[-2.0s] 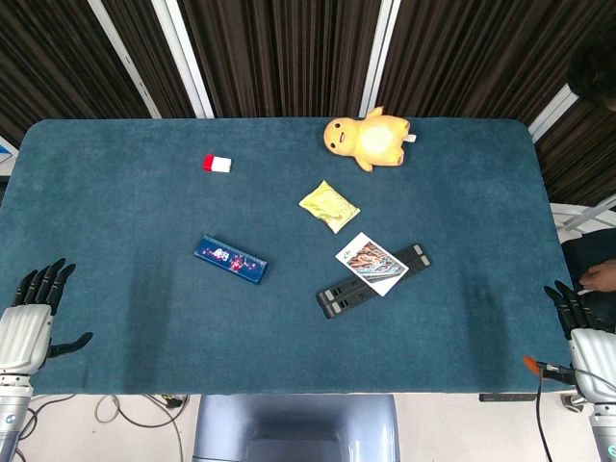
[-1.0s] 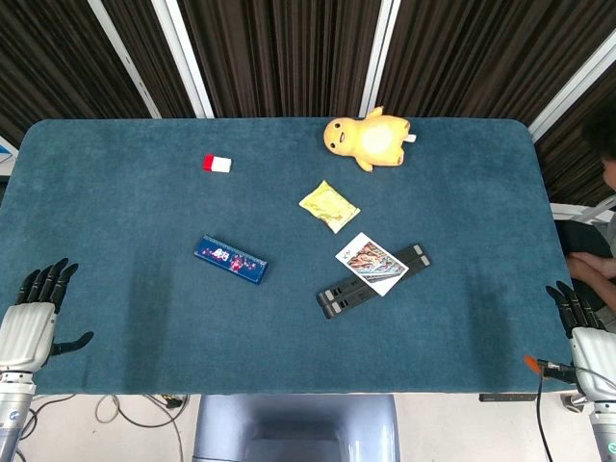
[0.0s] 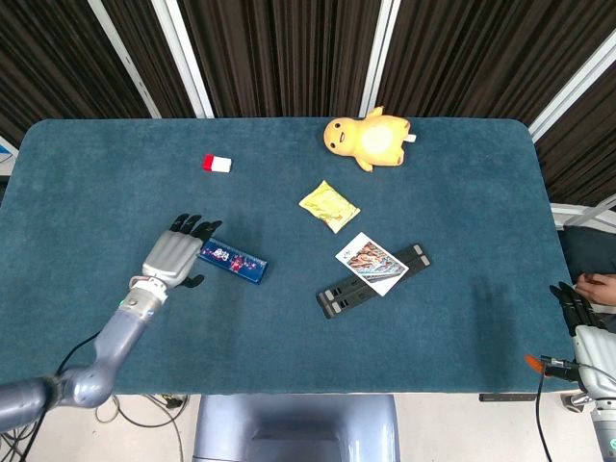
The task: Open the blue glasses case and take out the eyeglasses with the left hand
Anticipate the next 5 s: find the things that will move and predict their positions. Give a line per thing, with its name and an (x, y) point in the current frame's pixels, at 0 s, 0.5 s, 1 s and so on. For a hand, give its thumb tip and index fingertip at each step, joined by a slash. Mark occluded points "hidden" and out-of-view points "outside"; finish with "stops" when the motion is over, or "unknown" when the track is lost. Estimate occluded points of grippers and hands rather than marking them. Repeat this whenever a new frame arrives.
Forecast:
blue glasses case: (231, 259) (231, 259) (229, 264) (223, 266) (223, 266) (223, 266) (223, 266) (223, 266) (223, 264) (221, 258) (218, 250)
left robot hand: (203, 277)/(221, 222) (229, 282)/(250, 234) (221, 287)/(243, 245) (201, 284)/(218, 242) (204, 281)/(216, 235) (200, 284)/(209, 239) (198, 282)/(207, 238) (199, 280)/(207, 238) (198, 278)/(208, 237) (195, 269)/(204, 231) (186, 254)/(192, 218)

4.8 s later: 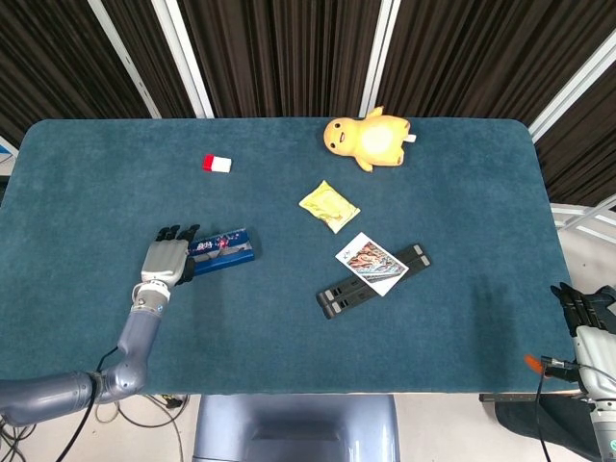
blue glasses case: (218, 252) (216, 247) (216, 244) (217, 243) (214, 245) (213, 260) (217, 276) (219, 281) (218, 285) (211, 302) (211, 302)
wire-frame eyeglasses: (216, 256) (216, 256) (216, 256) (216, 256) (215, 258) (222, 268) (231, 276) (234, 278) (231, 279) (217, 286) (217, 286)
left robot hand: (192, 260)/(199, 225) (178, 245)/(181, 207) (178, 258)/(184, 216) (182, 280)/(192, 239) (181, 292)/(190, 260) (199, 310)/(209, 281) (226, 312)/(243, 275) (231, 298)/(249, 257) (216, 285)/(232, 249) (184, 289)/(194, 258) (195, 275)/(204, 250)

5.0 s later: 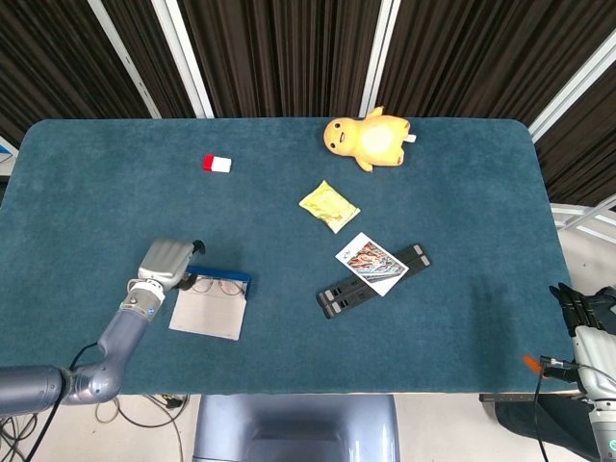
blue glasses case: (211, 302) (211, 302) (211, 303) (211, 304) (210, 305) (202, 293) (192, 284) (185, 283) (185, 280) (182, 279) (180, 273)
wire-frame eyeglasses: (217, 286) (217, 286) (217, 286) (217, 287) (217, 288) (208, 277) (197, 269) (190, 269) (189, 271) (184, 292) (182, 304)
left robot hand: (195, 275)/(204, 250) (208, 279)/(214, 262) (212, 279)/(218, 264) (212, 280)/(218, 265) (212, 281)/(218, 266) (203, 271)/(207, 255) (191, 263)/(194, 248) (183, 263)/(187, 248) (183, 260)/(186, 244) (180, 258)/(182, 243) (177, 252)/(180, 228)

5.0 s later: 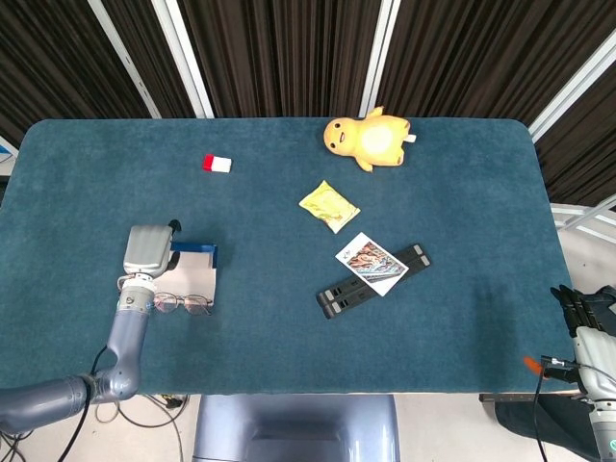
wire-frame eyeglasses: (182, 304) (182, 304) (182, 304) (182, 304) (182, 304) (182, 304) (182, 304) (185, 305) (205, 302) (244, 298) (260, 302)
left robot hand: (177, 252)/(180, 228) (178, 260)/(179, 222) (171, 289)/(173, 275) (176, 296)/(179, 284) (180, 301)/(182, 292) (181, 301)/(183, 293) (181, 301)/(182, 294) (184, 301)/(186, 294) (204, 298)/(206, 290) (244, 294)/(246, 286) (251, 294)/(256, 278)

